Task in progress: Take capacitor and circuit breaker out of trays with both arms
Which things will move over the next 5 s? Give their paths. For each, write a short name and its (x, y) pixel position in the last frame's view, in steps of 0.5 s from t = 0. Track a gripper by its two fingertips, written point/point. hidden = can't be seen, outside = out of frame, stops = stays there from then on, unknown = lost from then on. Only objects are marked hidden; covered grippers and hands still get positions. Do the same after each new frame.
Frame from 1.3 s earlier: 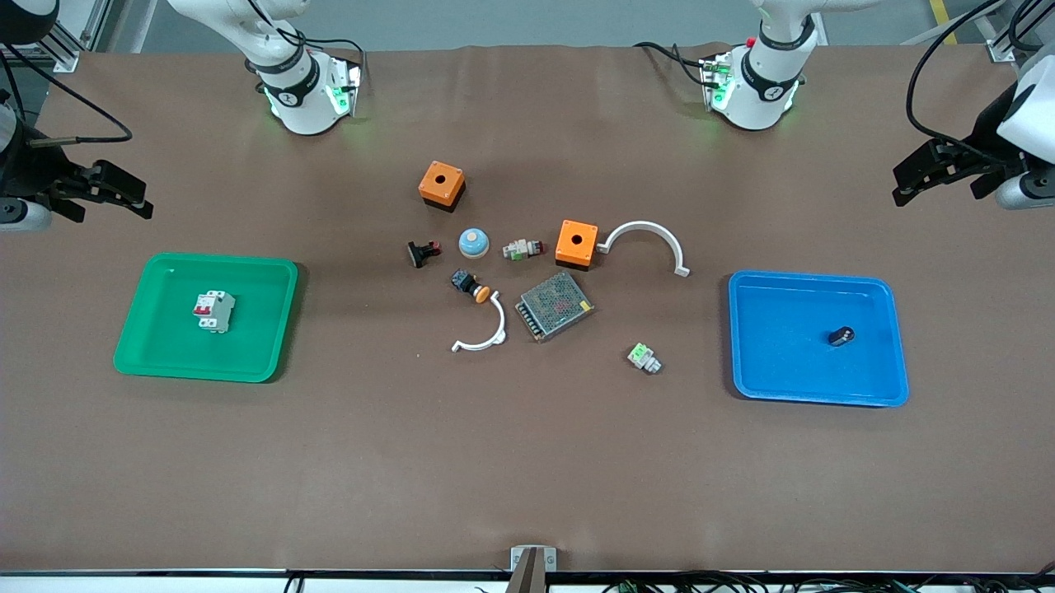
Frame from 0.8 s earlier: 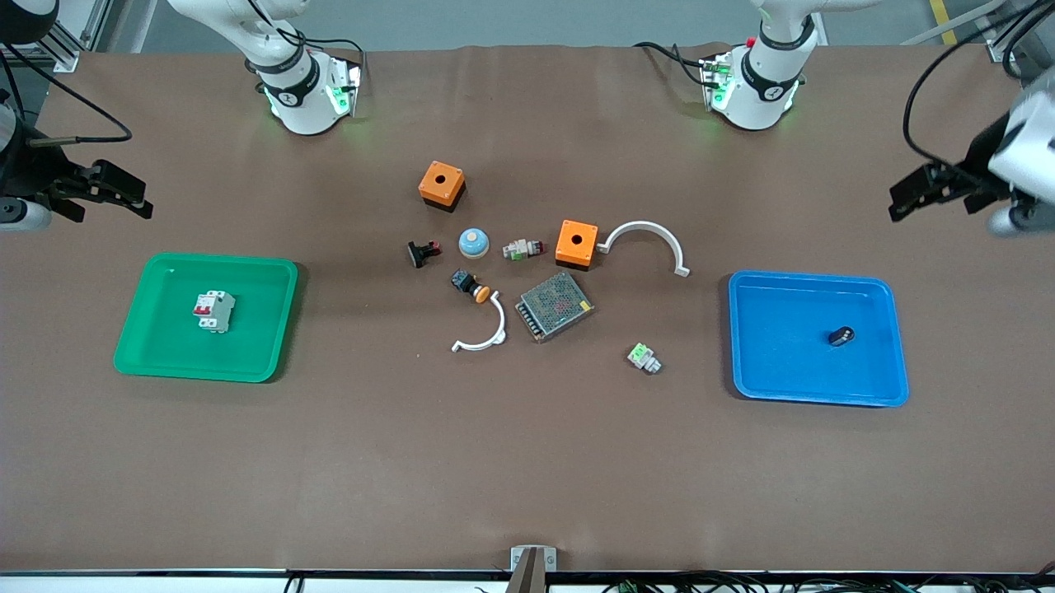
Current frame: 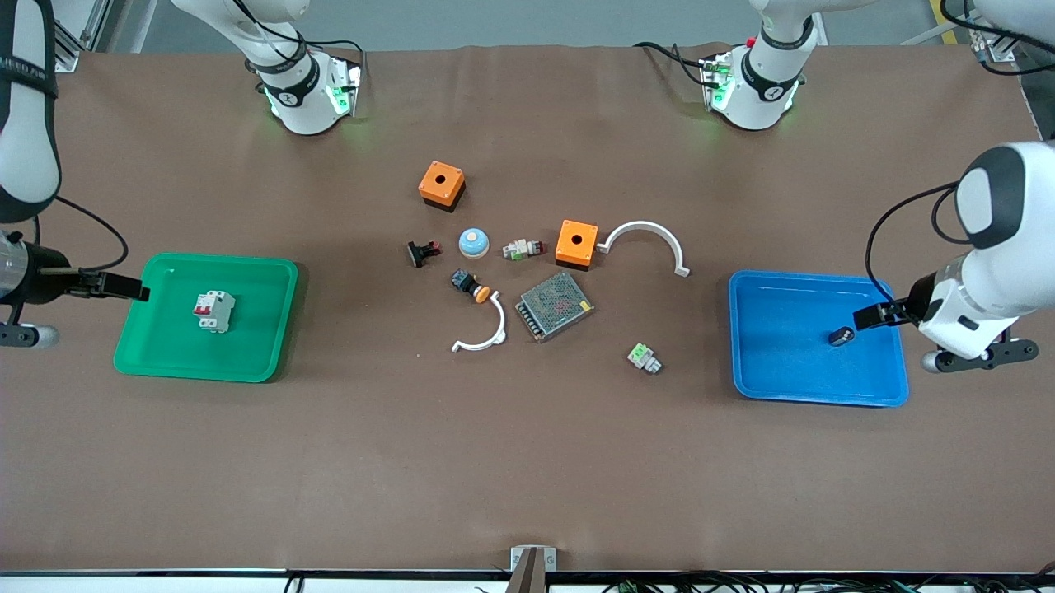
white and red circuit breaker: (214, 310) (214, 310) (214, 310) (244, 311) (312, 314) (379, 317) (417, 318) (427, 318) stops
small black capacitor: (841, 336) (841, 336) (841, 336) (840, 337) (839, 338) (838, 339) (806, 338) (749, 329) (693, 312) (649, 297) (653, 295)
robot's left gripper: (859, 325)/(912, 316) (841, 348)/(888, 339) (834, 354)/(878, 346) (830, 346)/(872, 339) (827, 338)/(858, 332) (832, 338)/(848, 335) (810, 348)/(826, 345) (736, 333)/(752, 328) (677, 312)/(692, 306) (642, 298)/(656, 291) (659, 333)/(693, 314)
robot's right gripper: (91, 290)/(145, 294) (144, 314)/(188, 320) (192, 312)/(231, 317) (209, 308)/(226, 310) (223, 306)/(241, 308) (371, 314)/(389, 317) (421, 313)/(439, 317) (421, 313)/(438, 317) (400, 321)/(439, 330) (311, 334)/(362, 341) (198, 311)/(253, 313)

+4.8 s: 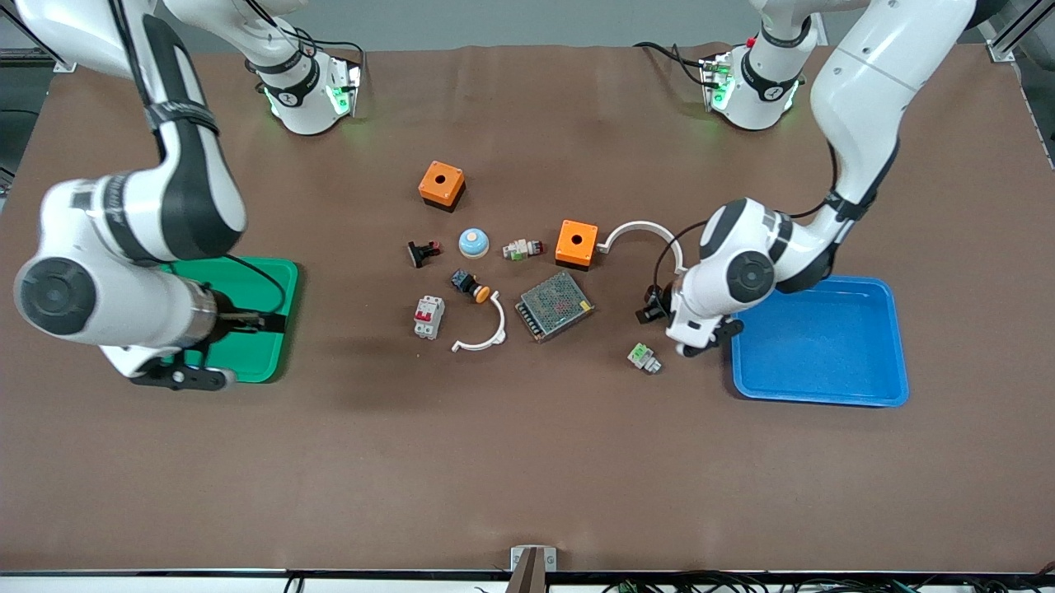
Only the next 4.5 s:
robot's left gripper: (643, 312)/(668, 300) (746, 360)/(789, 333) (864, 328)/(921, 304) (935, 233)/(1008, 222) (925, 206)/(997, 199) (900, 202)/(971, 197) (899, 197)/(970, 193) stops
robot's right gripper: (227, 321)/(281, 326) (150, 297)/(207, 297) (96, 294)/(157, 298) (92, 288)/(153, 292) (90, 258)/(152, 262) (82, 230)/(145, 233) (74, 208)/(138, 211) (85, 214)/(147, 216) (81, 217)/(143, 216) (77, 217)/(140, 216)

